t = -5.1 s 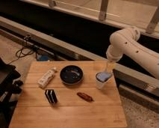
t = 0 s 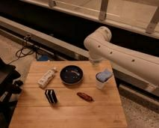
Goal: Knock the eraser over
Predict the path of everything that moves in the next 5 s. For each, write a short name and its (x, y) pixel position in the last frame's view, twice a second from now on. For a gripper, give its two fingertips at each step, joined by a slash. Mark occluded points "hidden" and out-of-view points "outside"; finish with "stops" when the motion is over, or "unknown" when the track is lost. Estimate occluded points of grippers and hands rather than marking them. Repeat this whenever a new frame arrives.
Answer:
robot's right gripper: (94, 67)/(93, 65) (91, 67)/(91, 66) (90, 69)/(90, 68) (89, 72)/(89, 71) (87, 76)/(87, 74) (83, 80)/(82, 72) (80, 76)/(80, 75) (76, 77)/(76, 76) (72, 79)/(72, 78) (69, 82)/(69, 81) (66, 85)/(66, 83)

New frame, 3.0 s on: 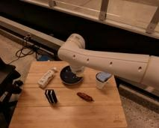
robot's right gripper: (80, 76)/(80, 75) (76, 77)/(76, 76) (72, 79)/(72, 78) (69, 82)/(69, 81) (66, 85)/(66, 83) (63, 87)/(63, 86) (62, 89)/(62, 88) (63, 87)/(63, 86) (64, 86)/(64, 85) (66, 86)/(66, 85) (67, 85)/(67, 84)

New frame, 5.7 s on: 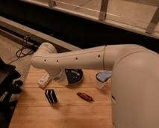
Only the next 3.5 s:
black and white striped eraser: (51, 97) (51, 97) (51, 97) (51, 97) (51, 97) (49, 97) (44, 97) (39, 97)
robot's right gripper: (66, 85)/(66, 84) (60, 89)/(60, 88) (62, 88)/(62, 87) (61, 89)/(61, 88) (61, 92)/(61, 91) (57, 95)/(57, 94) (45, 97)/(45, 94) (48, 94)/(48, 92)

